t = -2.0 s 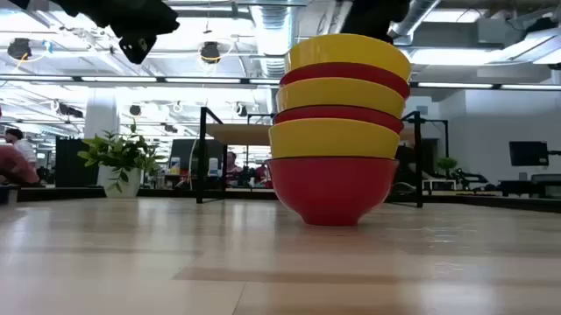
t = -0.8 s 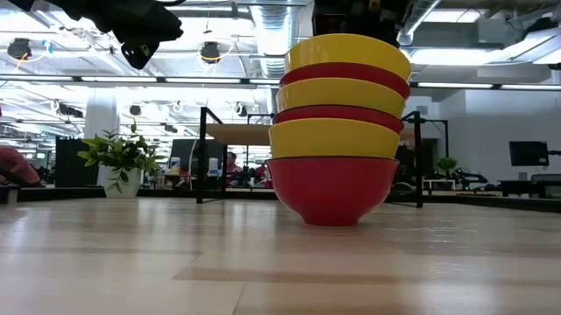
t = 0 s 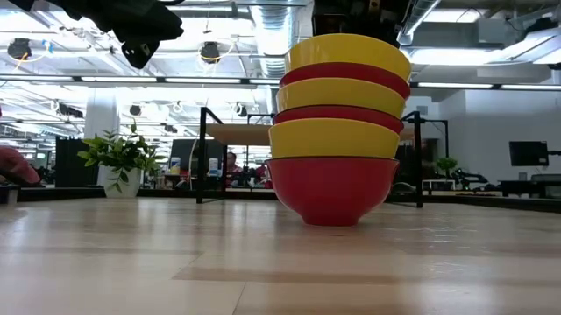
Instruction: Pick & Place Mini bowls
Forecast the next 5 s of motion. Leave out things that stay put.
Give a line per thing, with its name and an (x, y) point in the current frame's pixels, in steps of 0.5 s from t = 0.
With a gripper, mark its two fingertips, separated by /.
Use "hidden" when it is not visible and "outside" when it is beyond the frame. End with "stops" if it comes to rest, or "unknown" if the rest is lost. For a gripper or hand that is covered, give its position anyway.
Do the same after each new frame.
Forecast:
yellow bowl: (347, 74) (348, 75) (345, 68) (341, 47) (333, 36) hidden hidden hidden hidden hidden hidden
robot's right gripper: (337, 102)/(337, 109) (337, 105)/(337, 105) (341, 91)/(341, 91) (334, 66)/(334, 66) (332, 51)/(332, 51) (339, 69)/(339, 69) (355, 88)/(355, 88) (379, 104)/(379, 104) (375, 115)/(375, 115) stops

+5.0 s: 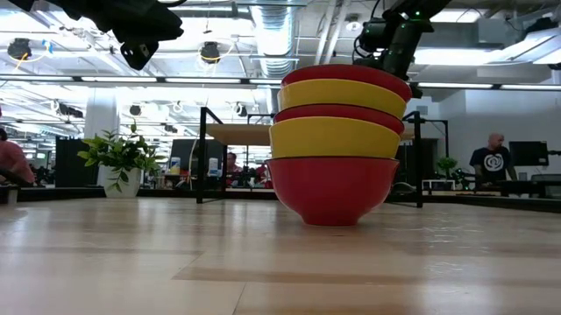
robot's left gripper: (182, 33)/(179, 25) (182, 33)/(179, 25) (182, 33)/(179, 25) (182, 32)/(180, 24) (183, 30)/(180, 22) (182, 23)/(178, 15) (185, 11)/(181, 3) outside outside outside (253, 9)/(252, 1)
robot's right gripper: (371, 116)/(376, 118) (369, 100)/(374, 103) (367, 59)/(371, 62) (360, 30)/(362, 35) outside/(350, 7) outside outside outside outside/(322, 1) (354, 3)/(350, 12) (406, 41)/(401, 47)

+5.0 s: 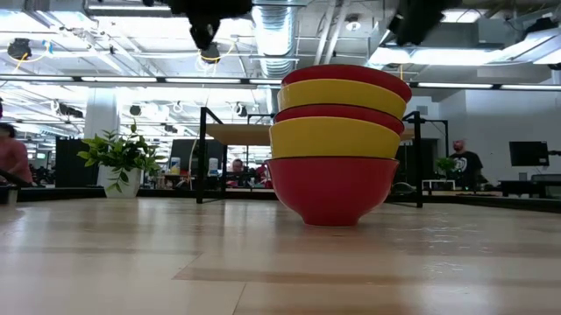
red bowl: (345, 101) (345, 101) (345, 101) (345, 101) (345, 101) (345, 101) (345, 101) (346, 103) (348, 104) (346, 92) (340, 71)
robot's left gripper: (253, 9)/(252, 1) (302, 34)/(304, 27) (265, 30)/(264, 22) (220, 15)/(218, 5) (229, 13)/(227, 3) (231, 11)/(229, 2) stops
robot's right gripper: (406, 41)/(401, 47) (416, 61)/(415, 65) (379, 60)/(379, 65) (354, 86)/(355, 92) (358, 97)/(358, 103) (365, 114)/(365, 118) (359, 116)/(360, 121) (354, 123)/(355, 128) (355, 123)/(356, 127) (351, 117)/(351, 117) (343, 98)/(343, 98)

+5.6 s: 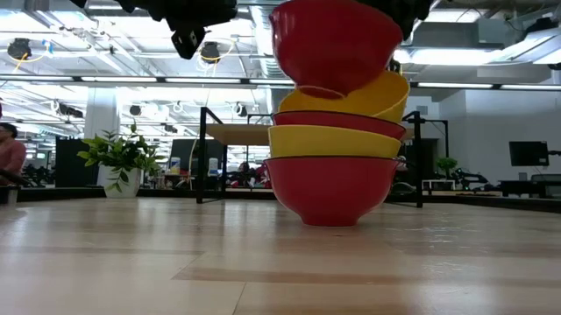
red bowl: (334, 46) (330, 48) (315, 33) (289, 47) (260, 69) (235, 79) (224, 81) (223, 81) (225, 80) stops
robot's left gripper: (234, 14)/(232, 6) (237, 39)/(233, 36) (248, 29)/(242, 27) outside outside (183, 46)/(184, 22) (192, 85)/(198, 67) (198, 96)/(207, 78) (197, 87)/(207, 67) (198, 86)/(206, 68) (199, 83)/(203, 75)
robot's right gripper: (336, 70)/(336, 70) (335, 75)/(335, 75) (322, 62)/(322, 62) (305, 59)/(305, 59) (278, 60)/(278, 60) (254, 80)/(254, 80) (251, 82)/(251, 82) (250, 81)/(250, 81) (253, 82)/(253, 82) stops

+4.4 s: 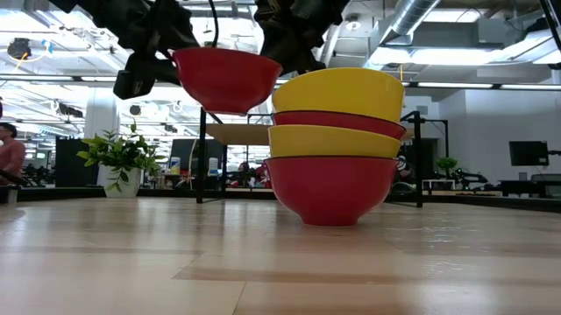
red bowl: (227, 80) (229, 81) (227, 80) (224, 79) (223, 77) (222, 71) (219, 68) (215, 44) (209, 10) (206, 1) (223, 12)
robot's left gripper: (197, 87)/(207, 68) (199, 83)/(204, 73) (201, 80)/(202, 79) (201, 80)/(202, 80) (202, 79)/(202, 79) (202, 79)/(202, 79) (200, 78)/(200, 77) (203, 59)/(203, 59) (196, 36)/(197, 36) (194, 6)/(194, 6) (210, 15)/(210, 15)
robot's right gripper: (255, 83)/(255, 83) (256, 84)/(256, 84) (254, 83)/(254, 83) (252, 81)/(254, 83) (249, 78)/(251, 81) (245, 70)/(254, 83) (256, 32)/(264, 46) outside/(313, 2) outside outside outside

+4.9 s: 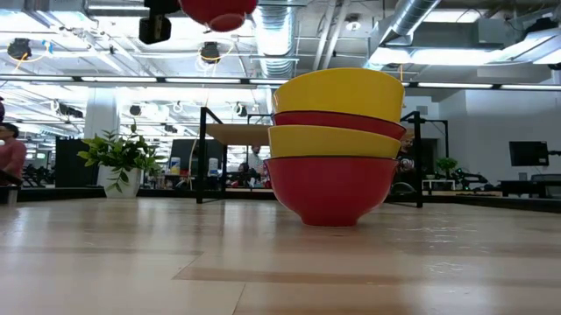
red bowl: (218, 3) (242, 50) (254, 91) (251, 102) (248, 107) (248, 116) stops
robot's left gripper: (204, 11)/(204, 11) (238, 38)/(238, 38) (235, 95)/(236, 95) (233, 98)/(233, 98) (232, 100)/(232, 100) (231, 111)/(231, 111) (230, 112)/(232, 111) (229, 113)/(233, 110) (227, 115)/(234, 108) (224, 111)/(232, 104) (219, 73)/(225, 64)
robot's right gripper: outside outside (349, 42)/(355, 44) (349, 61)/(355, 63) (352, 57)/(357, 60) (352, 57)/(358, 60) stops

